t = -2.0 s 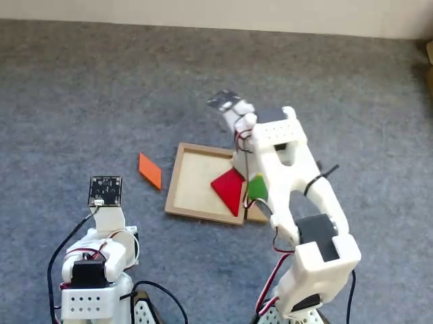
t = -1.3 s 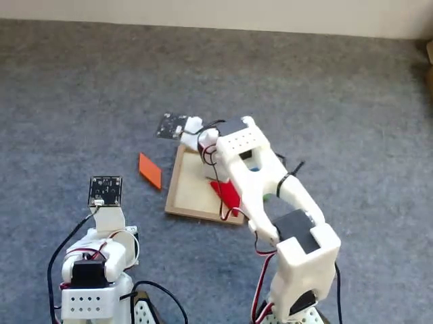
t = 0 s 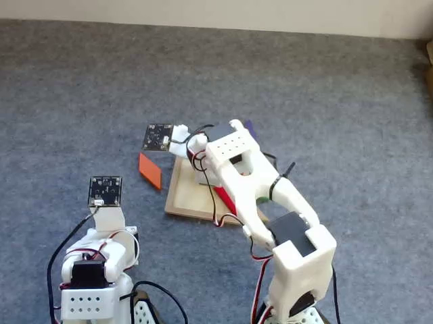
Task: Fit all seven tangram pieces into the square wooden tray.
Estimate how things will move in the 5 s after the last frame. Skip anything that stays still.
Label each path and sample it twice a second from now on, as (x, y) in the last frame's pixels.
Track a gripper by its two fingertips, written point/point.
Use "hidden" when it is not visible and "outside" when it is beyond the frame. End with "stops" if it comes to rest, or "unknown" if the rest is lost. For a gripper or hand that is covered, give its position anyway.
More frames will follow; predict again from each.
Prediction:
green square: (259, 187) (259, 187) (259, 187) (259, 187) (259, 187) (259, 187) (263, 188) (270, 193) (274, 196) stops
right gripper: (213, 179)/(219, 157) (214, 182)/(221, 157) (212, 182)/(221, 155) (226, 169)/(242, 150) (255, 165)/(276, 160) (255, 178)/(280, 177) (254, 181)/(279, 181) (261, 185)/(286, 187) (262, 187)/(288, 193) (258, 188)/(284, 196) (260, 190)/(283, 197)

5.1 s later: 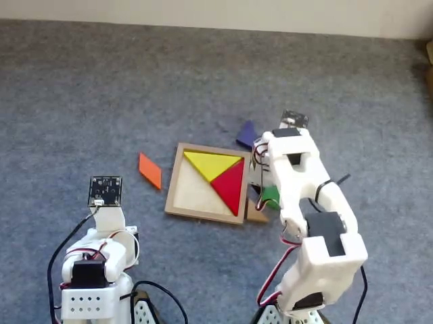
green square: (273, 196) (263, 184) (219, 190) hidden hidden (203, 196) stops
right gripper: (260, 190)/(283, 198) (251, 182)/(274, 182) (208, 195)/(229, 184) (192, 199)/(211, 186) (194, 204)/(213, 190) (193, 199)/(214, 184) (235, 180)/(258, 172) (247, 203)/(269, 194) (248, 212)/(269, 201) (248, 215)/(269, 203) (248, 219)/(268, 205)

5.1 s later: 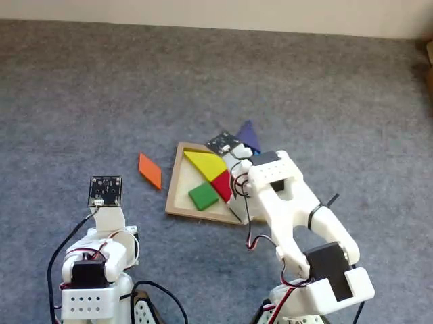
tan small triangle: (255, 213) hidden hidden hidden hidden (259, 194) hidden hidden hidden hidden hidden
right gripper: (248, 219)/(268, 206) (251, 223)/(268, 210) (251, 221)/(266, 209) (257, 213)/(272, 203) (267, 202)/(284, 193) (272, 196)/(290, 186) (257, 205)/(273, 191) (258, 202)/(272, 190) (253, 196)/(266, 188) (243, 189)/(257, 185) (232, 185)/(246, 184)

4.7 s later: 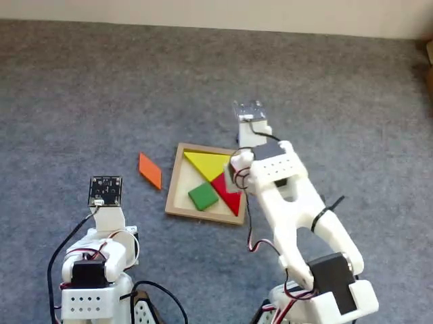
tan small triangle: hidden hidden (231, 188) (229, 186) (229, 186) (228, 183) (226, 187) (225, 190) (225, 189) (223, 195) (221, 202)
right gripper: (239, 186)/(253, 184) (227, 184)/(240, 188) (225, 183)/(237, 191) (224, 180)/(237, 187) (224, 180)/(237, 186) (223, 177)/(236, 183) (223, 182)/(237, 186) (222, 183)/(237, 185) (219, 177)/(235, 179) (217, 183)/(233, 184) (215, 193)/(230, 192)

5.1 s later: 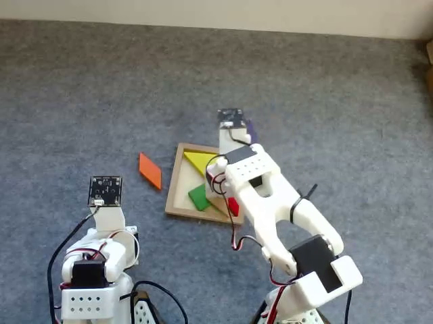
right gripper: (215, 195)/(229, 194) (212, 201)/(226, 198) (211, 203)/(224, 199) (208, 205)/(221, 201) (223, 200)/(237, 195) (244, 181)/(260, 178) (253, 168)/(271, 166) (261, 160)/(278, 160) (258, 153)/(277, 152) (247, 146)/(270, 144) (236, 140)/(262, 135)

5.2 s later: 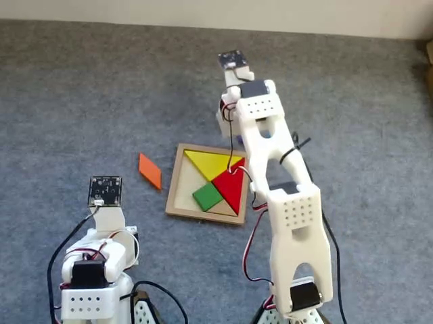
purple medium triangle: (248, 135) hidden hidden hidden (251, 136) (225, 159) (199, 183) (187, 192) (183, 198) stops
right gripper: (231, 137)/(258, 132) (236, 140)/(261, 134) (242, 142)/(262, 136) (244, 141)/(261, 135) (242, 141)/(259, 135) (216, 165)/(233, 158) (189, 189)/(206, 180) (177, 198)/(194, 188) (173, 202)/(190, 193) stops

